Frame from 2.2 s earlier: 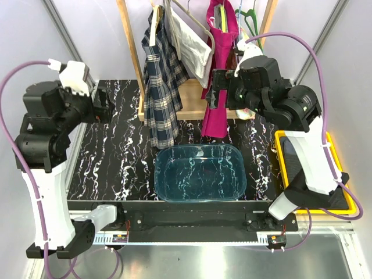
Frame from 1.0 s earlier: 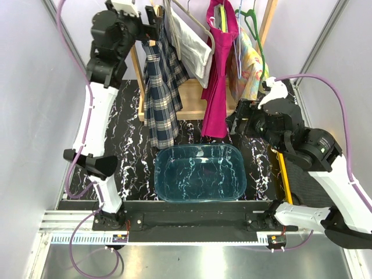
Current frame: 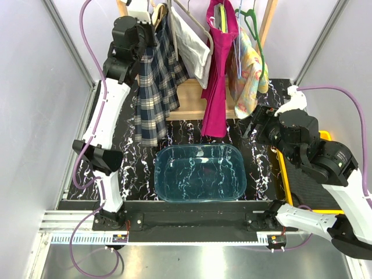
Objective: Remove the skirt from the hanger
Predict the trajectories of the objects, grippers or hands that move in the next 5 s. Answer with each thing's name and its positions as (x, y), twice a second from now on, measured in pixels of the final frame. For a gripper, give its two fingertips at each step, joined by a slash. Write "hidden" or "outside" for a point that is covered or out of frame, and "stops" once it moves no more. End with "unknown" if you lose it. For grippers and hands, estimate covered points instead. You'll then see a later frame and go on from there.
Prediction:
navy plaid skirt: (157, 80) (157, 79) (157, 77) (150, 81) (135, 105) (120, 143) (121, 149) (140, 152) (153, 153) (185, 159) (215, 170)
peach plastic hanger: (156, 18) (157, 16) (157, 14) (148, 15) (137, 39) (135, 83) (132, 96) (155, 103) (165, 108) (188, 112) (209, 119)
robot's left gripper: (151, 27)/(154, 28) (150, 24)/(153, 25) (149, 19)/(152, 20) (145, 16)/(148, 16) (113, 40)/(117, 41) (117, 98)/(120, 100) (101, 110)/(105, 114) (114, 112)/(116, 117) (115, 117)/(117, 123) (123, 103)/(125, 109) (118, 78)/(118, 78)
robot's right gripper: (239, 122)/(259, 126) (240, 125)/(258, 129) (234, 129)/(252, 131) (231, 129)/(248, 131) (229, 128)/(247, 130) (219, 120)/(239, 116) (204, 114)/(224, 104) (228, 116)/(250, 101) (227, 127)/(246, 107) (217, 133)/(219, 130) (244, 143)/(244, 143)

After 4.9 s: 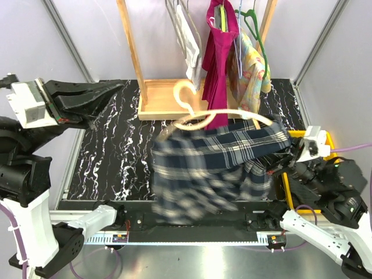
navy plaid skirt: (215, 167) (216, 177) (221, 173) (216, 171) (212, 169) (214, 168) (228, 173) (218, 164) (210, 150) (212, 153) (290, 117)
peach plastic hanger: (210, 116) (206, 124) (210, 124) (199, 127) (192, 128) (197, 127) (222, 126) (219, 115) hidden (198, 128) (199, 133)
robot's left gripper: (123, 80)/(123, 80) (143, 80)/(152, 95) (171, 87)/(169, 95) (177, 114)/(173, 124) (184, 122)/(179, 132) (186, 115)/(182, 123) (176, 105)/(172, 114) (167, 105)/(164, 109) (173, 108)/(169, 111) (174, 101)/(169, 109) (176, 128)/(172, 131)
robot's right gripper: (245, 141)/(245, 141) (225, 138)/(225, 138) (232, 140)/(232, 140) (217, 139)/(217, 139) (219, 139)/(219, 139) (217, 134)/(217, 134) (228, 135)/(228, 135) (212, 125)/(212, 125) (217, 116)/(217, 116) (216, 115)/(216, 115) (321, 77)/(321, 77)

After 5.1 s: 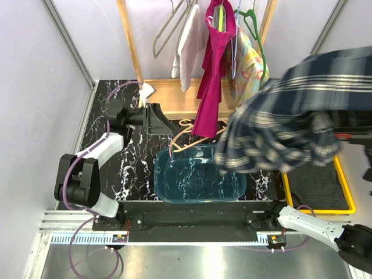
navy plaid skirt: (299, 113) (301, 133) (278, 128) (291, 137) (282, 137) (279, 140) (275, 141) (265, 139) (233, 128) (181, 111) (197, 142)
peach plastic hanger: (199, 134) (199, 134) (199, 134) (199, 134) (199, 134) (199, 134) (195, 127) (164, 121) (118, 131) (110, 155) (114, 154)
robot's left gripper: (176, 129)/(173, 132) (181, 132)/(179, 131) (177, 132)/(175, 129) (161, 115)/(169, 112) (163, 135)/(173, 133) (174, 140)/(183, 136) (186, 137)/(186, 137) (159, 121)/(159, 121) (103, 148)/(104, 148) (98, 165)/(98, 165) (86, 173)/(103, 170)
robot's right gripper: (331, 74)/(331, 74) (327, 73)/(327, 73) (312, 77)/(312, 77) (300, 81)/(300, 81) (295, 88)/(295, 88) (296, 92)/(296, 92) (293, 91)/(293, 91) (288, 95)/(288, 95) (213, 66)/(213, 66) (198, 75)/(198, 75) (203, 93)/(203, 93)

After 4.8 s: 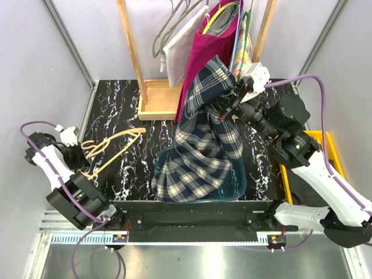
navy plaid skirt: (199, 139) (195, 145) (200, 172) (201, 176) (201, 173) stops
peach plastic hanger: (110, 151) (118, 157) stops
robot's left gripper: (89, 165)/(90, 165) (83, 168)/(101, 164) (84, 126)/(101, 125) (115, 62)/(133, 68) (142, 24)/(164, 36) (174, 27)/(193, 40) (175, 32)/(195, 44) (163, 15)/(185, 28) (159, 17)/(180, 27) (167, 24)/(187, 34) (166, 32)/(185, 41)
robot's right gripper: (202, 88)/(202, 88) (204, 99)/(204, 99) (204, 148)/(204, 148) (197, 183)/(206, 168) (200, 150)/(217, 136) (215, 141)/(235, 132) (222, 143)/(242, 137) (215, 146)/(234, 139) stops

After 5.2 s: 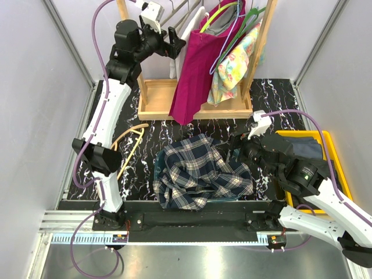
white skirt: (187, 48) (185, 49) (187, 45) (179, 40) (160, 47) (170, 61) (170, 52) (177, 57) (176, 57) (180, 54) (181, 53)
grey hanger: (186, 23) (186, 21) (186, 18) (175, 13) (153, 15) (150, 16) (165, 15) (169, 16) (170, 16) (171, 13) (173, 11)
robot's left gripper: (166, 33)/(185, 42) (174, 38)/(175, 38) (176, 34)/(176, 35) (170, 24)/(170, 24) (130, 30)/(131, 31) (112, 47)/(113, 48) (131, 38)/(132, 39) (130, 39)/(131, 40) (134, 40)/(134, 41) (132, 35)/(133, 36) (135, 34)/(135, 35)
robot's right gripper: (217, 146)/(235, 141) (216, 147)/(234, 142) (215, 147)/(233, 143) (213, 150)/(231, 145) (201, 131)/(221, 122) (211, 106)/(231, 98) (208, 85)/(220, 83) (198, 78)/(197, 78) (201, 75)/(197, 74) (194, 83)/(191, 84) (194, 76)/(190, 78)

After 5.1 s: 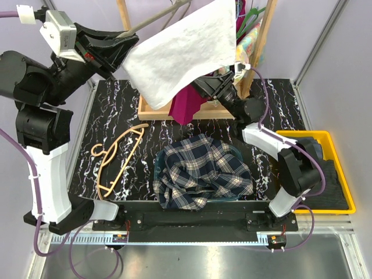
white skirt: (181, 52) (184, 49) (189, 44) (189, 43) (192, 43) (189, 46) (206, 59) (224, 87) (230, 122) (261, 135) (217, 128)
grey hanger: (173, 10) (174, 6) (178, 3) (178, 2) (180, 2) (181, 4) (189, 11) (160, 12) (99, 6) (95, 24) hidden
robot's left gripper: (136, 33)/(137, 34) (135, 27)/(136, 28) (142, 27)/(142, 28) (140, 18)/(140, 19) (143, 20)/(143, 21) (146, 25)/(147, 26) (148, 31)/(148, 32) (153, 40)/(153, 41) (88, 16)/(89, 16) (75, 55)/(76, 56) (102, 136)/(103, 136)
robot's right gripper: (194, 77)/(189, 79) (192, 85)/(188, 88) (189, 83)/(184, 81) (192, 95)/(187, 91) (194, 85)/(189, 81) (191, 66)/(189, 64) (225, 86)/(225, 86) (245, 117)/(245, 117) (255, 122)/(255, 122) (242, 107)/(242, 107) (235, 107)/(235, 107)

